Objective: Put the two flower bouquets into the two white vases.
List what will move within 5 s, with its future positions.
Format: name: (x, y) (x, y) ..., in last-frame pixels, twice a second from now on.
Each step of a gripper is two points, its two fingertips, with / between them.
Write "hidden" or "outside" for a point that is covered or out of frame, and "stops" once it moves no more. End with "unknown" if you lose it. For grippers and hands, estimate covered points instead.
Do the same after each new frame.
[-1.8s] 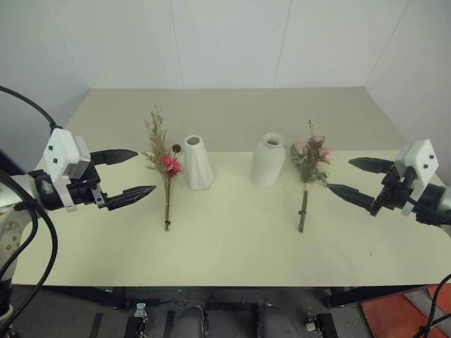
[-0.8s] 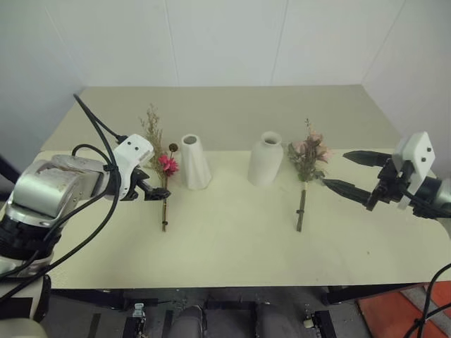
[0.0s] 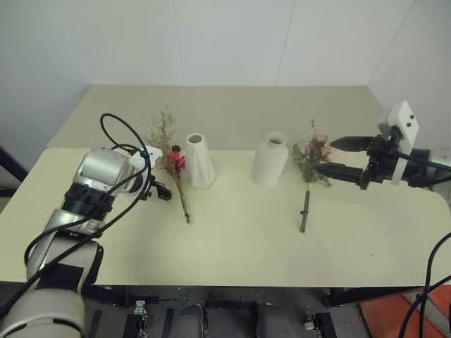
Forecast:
bouquet with bright pink flower and dried grass: (171, 161) (161, 163) (163, 163) (164, 163) (164, 163) (163, 138) (163, 73) (163, 8) (184, 12) (189, 24) (189, 38)
left gripper: (161, 184)/(171, 196) (143, 181)/(153, 191) (160, 180)/(171, 193) (173, 181)/(185, 193) (179, 187)/(187, 197) (172, 172)/(177, 176) (175, 116)/(181, 118) (178, 59)/(184, 61) (194, 66)/(199, 68) (197, 82)/(202, 84) (197, 94)/(201, 96)

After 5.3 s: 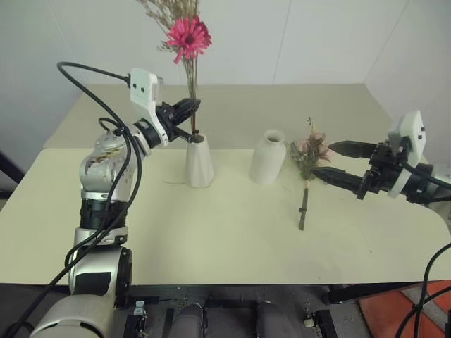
bouquet with bright pink flower and dried grass: (188, 44) (186, 40) (179, 25) (182, 33) (183, 40) (184, 37) (186, 52) (188, 75) (188, 94) (186, 98) (183, 99)
left gripper: (196, 99)/(200, 101) (195, 96)/(199, 99) (190, 82)/(195, 84) (191, 89)/(196, 91) (192, 97)/(197, 99) (194, 94)/(199, 96) (195, 98)/(200, 102) (196, 109)/(201, 113) (193, 121)/(199, 129) (172, 139)/(189, 163) (195, 140)/(202, 177)
right gripper: (328, 146)/(311, 170) (328, 146)/(311, 170) (326, 147)/(309, 172) (326, 149)/(308, 173) (326, 149)/(308, 173) (324, 151)/(307, 174) (324, 151)/(307, 175) (323, 152)/(307, 175) (322, 154)/(306, 177) (320, 161)/(302, 181) (303, 177)/(292, 182)

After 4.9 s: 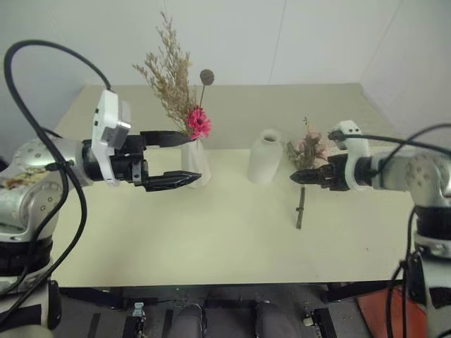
bouquet of pale pink roses: (309, 167) (308, 166) (310, 138) (322, 73) (309, 17) (294, 33) (285, 52) (276, 73) (268, 89) (268, 93) (271, 93)
left gripper: (193, 139)/(202, 175) (197, 143)/(201, 181) (195, 141)/(201, 179) (194, 135)/(202, 171) (192, 129)/(203, 161) (186, 129)/(199, 160) (183, 128)/(196, 160) (183, 129)/(196, 162) (183, 130)/(197, 163) (170, 144)/(186, 174) (148, 172)/(166, 196)
right gripper: (302, 174)/(290, 177) (305, 183)/(297, 189) (306, 158)/(301, 160) (310, 97)/(304, 98) (295, 39)/(289, 39) (279, 64)/(274, 64) (272, 88)/(266, 88) (273, 108)/(261, 109) (279, 114)/(253, 118) (293, 151)/(272, 165) (326, 156)/(307, 176)

